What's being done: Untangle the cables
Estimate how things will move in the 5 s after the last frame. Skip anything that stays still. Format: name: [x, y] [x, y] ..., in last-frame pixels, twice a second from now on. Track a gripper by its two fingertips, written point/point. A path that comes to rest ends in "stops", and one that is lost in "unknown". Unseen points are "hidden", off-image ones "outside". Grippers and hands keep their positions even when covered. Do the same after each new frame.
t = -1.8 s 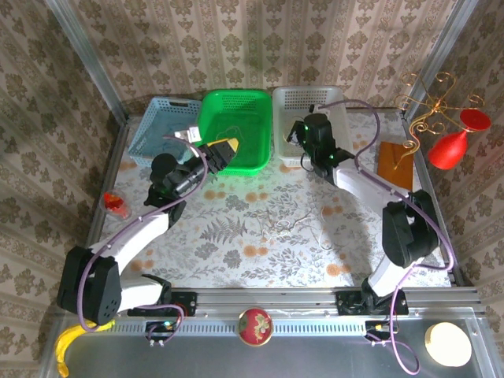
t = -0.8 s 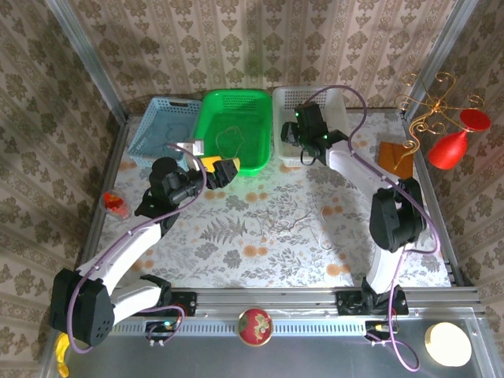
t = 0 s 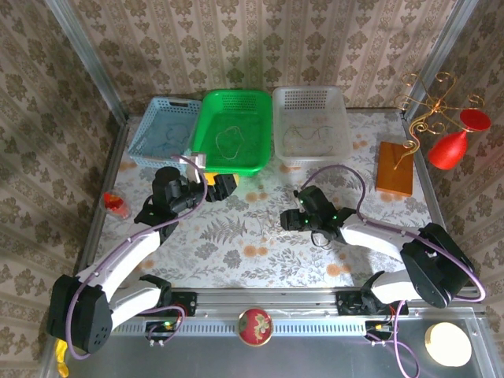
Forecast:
white cable: [291, 226] [291, 226] [285, 216] [282, 210] [283, 209] [282, 206] [279, 200] [275, 195] [273, 191] stops
white cable: [283, 227] [283, 227] [275, 212] [271, 203] [273, 201] [274, 197] [273, 190] [272, 184] [272, 179] [272, 179] [271, 172]
robot's left gripper: [219, 174]/[237, 176] [220, 175]/[238, 176] [222, 176]/[239, 178] [232, 187]/[248, 190] [249, 197]/[264, 207] [264, 196]/[272, 201] [263, 207]/[265, 208] [259, 205]/[266, 210] [259, 199]/[269, 207] [265, 192]/[275, 201] [272, 192]/[272, 192]
robot's right gripper: [284, 219]/[298, 217] [277, 222]/[288, 220] [274, 201]/[274, 200] [272, 186]/[273, 186] [270, 185]/[271, 185] [268, 181]/[269, 181] [282, 146]/[282, 146] [281, 149]/[282, 150] [281, 153]/[281, 153] stops

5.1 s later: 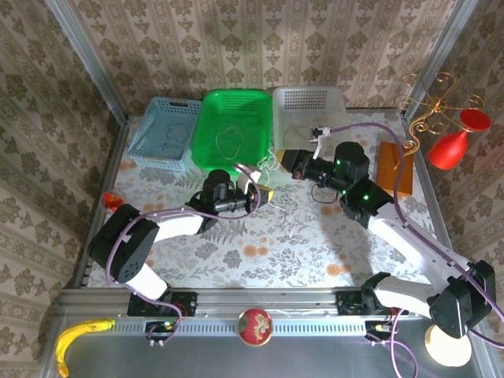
white cable: [272, 191] [271, 195] [273, 217] [272, 218] [271, 214] [269, 209] [266, 203] [266, 197] [268, 194] [269, 192] [269, 190]
white cable: [271, 171] [274, 167] [277, 210] [276, 218] [275, 216] [273, 214] [273, 207] [275, 201] [277, 202] stops
robot's left gripper: [272, 192]/[273, 192] [263, 204]/[263, 204] [257, 218]/[257, 218] [258, 211]/[258, 211] [260, 198]/[260, 198] [261, 194]/[261, 194] [254, 191]/[262, 192] [237, 195]/[248, 196] [244, 199]/[256, 203] [249, 190]/[261, 195] [258, 193]/[258, 193]
robot's right gripper: [278, 153]/[279, 153] [298, 110]/[299, 110] [328, 66]/[329, 67] [287, 154]/[294, 157] [277, 199]/[289, 199] [263, 214]/[275, 210] [271, 206]/[271, 206] [281, 207]/[282, 207] [285, 213]/[285, 213] [287, 216]/[287, 215] [294, 215]/[294, 215]

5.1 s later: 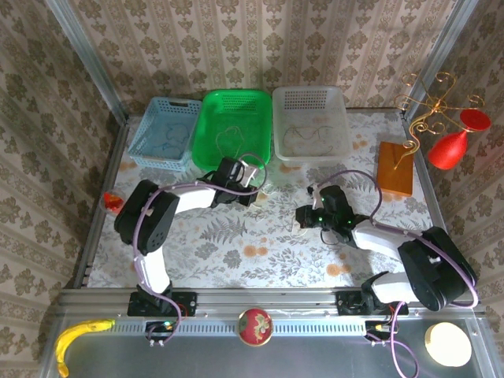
white cable: [269, 189] [261, 183] [256, 182] [259, 194] [260, 197] [261, 197] [261, 195] [261, 187] [253, 184] [236, 176] [199, 148]
white cable: [280, 198] [276, 191] [274, 190] [275, 204] [275, 205] [275, 204] [278, 200] [291, 191] [319, 180] [333, 192] [344, 205]
robot's left gripper: [256, 194]/[256, 194] [237, 166]/[237, 166] [228, 167]/[229, 167] [237, 177]/[238, 177] [245, 179]/[245, 179] [247, 181]/[247, 181] [247, 181]/[247, 181] [246, 183]/[246, 183] [226, 185]/[226, 185] [186, 167]/[186, 167] [159, 118]/[159, 118]
robot's right gripper: [296, 213]/[297, 213] [305, 206]/[306, 207] [306, 199]/[306, 199] [295, 206]/[305, 207] [275, 184]/[286, 182] [259, 179]/[271, 179] [256, 173]/[260, 174] [299, 167]/[299, 167] [333, 167]/[334, 167] [351, 181]/[352, 181] [360, 194]/[361, 194]

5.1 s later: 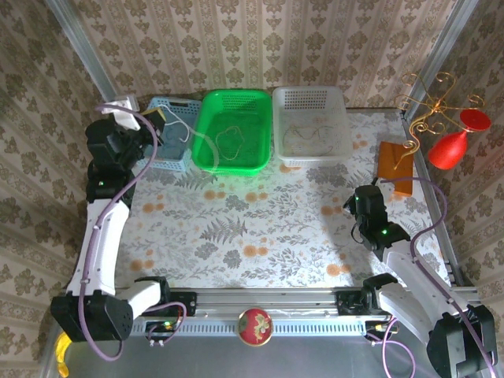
white cable: [191, 142] [173, 115] [195, 100] [216, 121] [229, 135] [230, 137] stops
white cable: [346, 207] [344, 210] [335, 212] [327, 196] [315, 182] [299, 172] [285, 164] stops
robot's left gripper: [159, 110]/[159, 110] [159, 78]/[159, 78] [170, 40]/[170, 40] [208, 62]/[208, 62] [210, 118]/[229, 119] [246, 139]/[258, 145] [264, 148]/[271, 154] [270, 158]/[277, 163] [272, 163]/[278, 167] [275, 166]/[280, 169] [276, 163]/[276, 163]
robot's right gripper: [361, 195]/[361, 195] [358, 197]/[359, 198] [348, 198]/[349, 199] [339, 182]/[340, 183] [324, 162]/[324, 162] [304, 150]/[304, 150] [291, 148]/[292, 148] [291, 148]/[291, 148] [290, 149]/[290, 149] [289, 147]/[289, 148] [301, 146]/[301, 146]

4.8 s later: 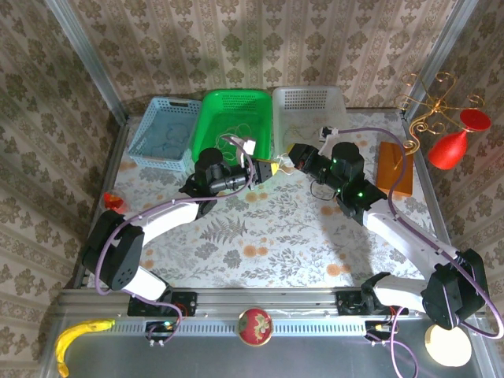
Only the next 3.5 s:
white cable: [283, 163] [287, 158] [234, 132] [231, 137] [228, 141] [228, 143] stops
robot's left gripper: [278, 165]/[278, 165] [262, 158]/[262, 158] [226, 117]/[226, 117] [218, 101]/[218, 101] [212, 117]/[230, 119] [171, 146]/[200, 151] [153, 188]/[180, 188] [155, 179]/[181, 179]
robot's right gripper: [289, 147]/[289, 148] [327, 152]/[328, 152] [311, 175]/[319, 181] [307, 170]/[321, 177] [310, 174]/[334, 181] [335, 183]/[364, 188] [340, 186]/[369, 187] [341, 177]/[368, 178]

